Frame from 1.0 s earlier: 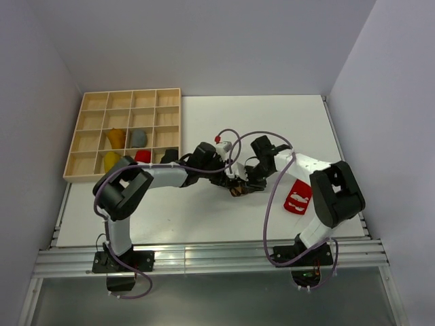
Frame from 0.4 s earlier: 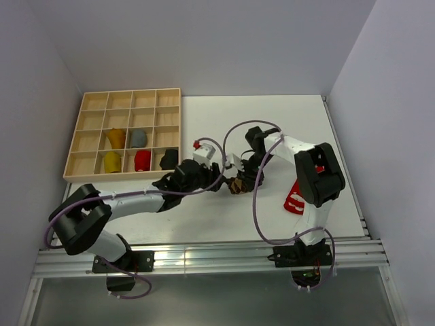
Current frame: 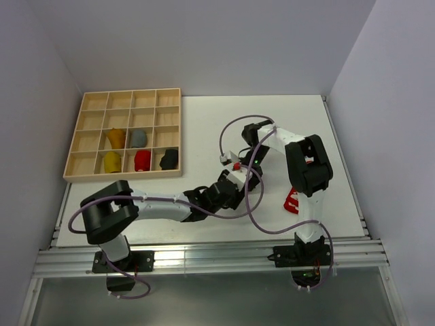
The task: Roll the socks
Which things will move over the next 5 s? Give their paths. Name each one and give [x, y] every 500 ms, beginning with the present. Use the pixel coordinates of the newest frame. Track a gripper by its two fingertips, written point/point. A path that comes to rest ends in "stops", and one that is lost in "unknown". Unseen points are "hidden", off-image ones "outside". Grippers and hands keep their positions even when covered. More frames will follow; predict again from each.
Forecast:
brown argyle sock: hidden hidden hidden hidden hidden [234, 172] [183, 134] [156, 116] [160, 122] [166, 127] hidden
robot's left gripper: [231, 184]/[242, 193] [236, 182]/[245, 194] [242, 184]/[249, 197] [248, 190]/[248, 191] [247, 185]/[248, 187] [230, 174]/[233, 176] [198, 134]/[201, 134] [144, 116]/[147, 115] [159, 133]/[162, 133] [169, 141]/[171, 140] [166, 141]/[174, 140]
robot's right gripper: [250, 190]/[249, 187] [252, 193]/[252, 190] [254, 194]/[253, 191] [257, 193]/[256, 190] [257, 168]/[259, 161] [275, 146]/[280, 139] [277, 147]/[282, 141] [278, 147]/[284, 141] [279, 151]/[286, 144] [279, 153]/[286, 147] [280, 156]/[286, 150]

